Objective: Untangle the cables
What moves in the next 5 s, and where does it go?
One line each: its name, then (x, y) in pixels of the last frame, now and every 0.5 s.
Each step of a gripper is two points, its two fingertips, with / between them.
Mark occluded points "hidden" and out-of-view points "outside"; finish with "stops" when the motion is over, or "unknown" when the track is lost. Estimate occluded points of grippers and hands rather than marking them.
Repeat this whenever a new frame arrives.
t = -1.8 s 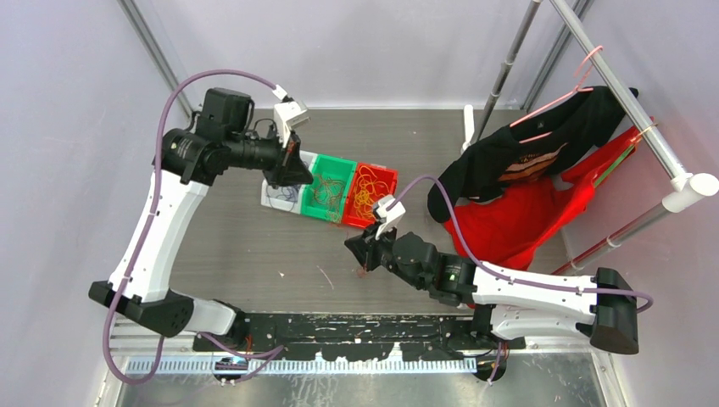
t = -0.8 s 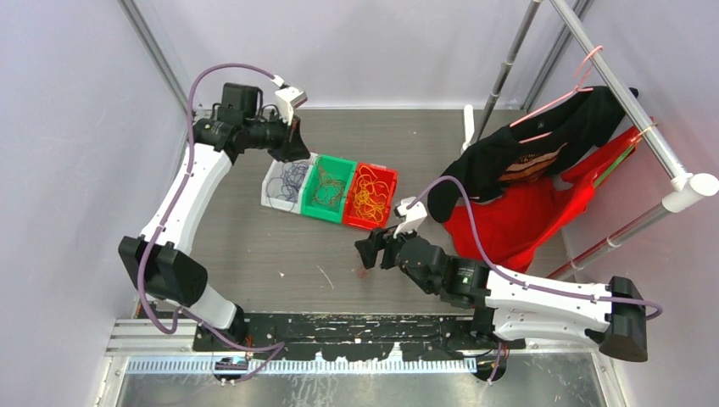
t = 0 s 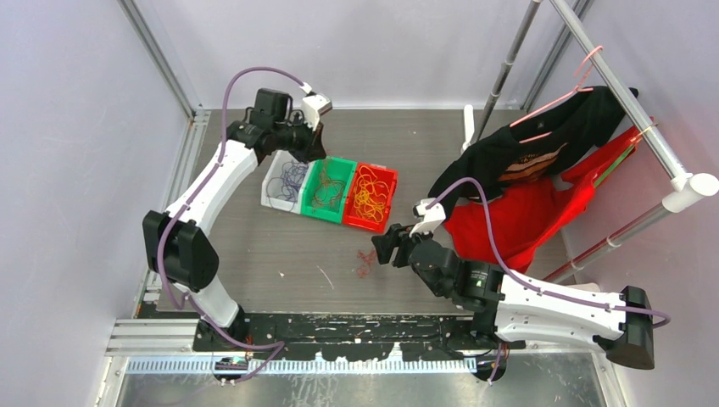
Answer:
thin red cable: (365, 263) (365, 263) (365, 263) (365, 263) (362, 259) (358, 256) (357, 258) (336, 250) (320, 244) (321, 246) (333, 246)
robot's left gripper: (325, 154)/(325, 155) (329, 144)/(330, 145) (328, 186)/(329, 186) (315, 173)/(333, 194) (307, 196)/(321, 221) (312, 224)/(321, 243) (309, 216)/(320, 238) (311, 223)/(319, 244) (314, 236)/(315, 246) (315, 233)/(315, 234) (305, 223)/(307, 229)
robot's right gripper: (374, 237)/(395, 233) (375, 238)/(395, 235) (375, 242)/(395, 239) (368, 259)/(388, 255) (369, 258)/(370, 258) (354, 242)/(366, 238) (361, 246)/(362, 245) (343, 228)/(343, 228) (319, 235)/(319, 234) (318, 236)/(319, 236) (337, 237)/(337, 237)

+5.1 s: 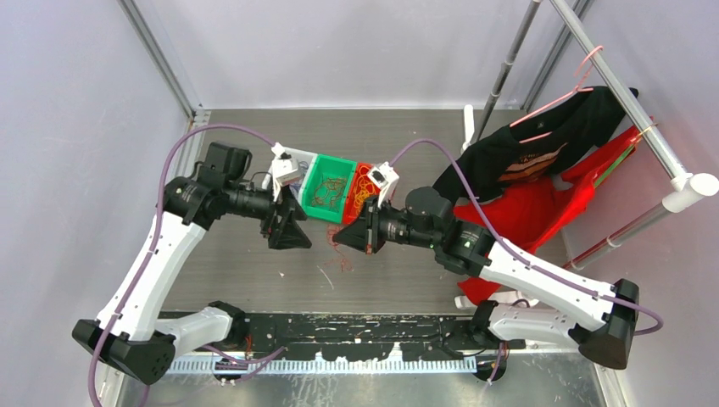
thin red cable: (337, 246) (331, 241) (326, 233) (299, 218) (308, 192) (331, 178) (331, 186) stops
red shirt on green hanger: (529, 217) (529, 217) (529, 217) (529, 217) (529, 217) (529, 217) (529, 217) (530, 216) (539, 212) stops
robot's left gripper: (308, 219)/(312, 243) (317, 237)/(318, 239) (314, 224)/(314, 225) (306, 204)/(307, 205) (311, 174)/(311, 175) (320, 160)/(321, 161) (315, 162)/(331, 180) (261, 147)/(284, 161) (246, 224)/(270, 226) (235, 203)/(262, 205) (239, 201)/(266, 202)
robot's right gripper: (334, 237)/(334, 237) (317, 236)/(318, 236) (333, 227)/(333, 227) (344, 228)/(349, 226) (347, 221)/(361, 216) (366, 219)/(381, 214) (368, 223)/(385, 219) (378, 215)/(412, 210) (468, 206)/(504, 215) (474, 208)/(505, 220) (469, 195)/(499, 207)

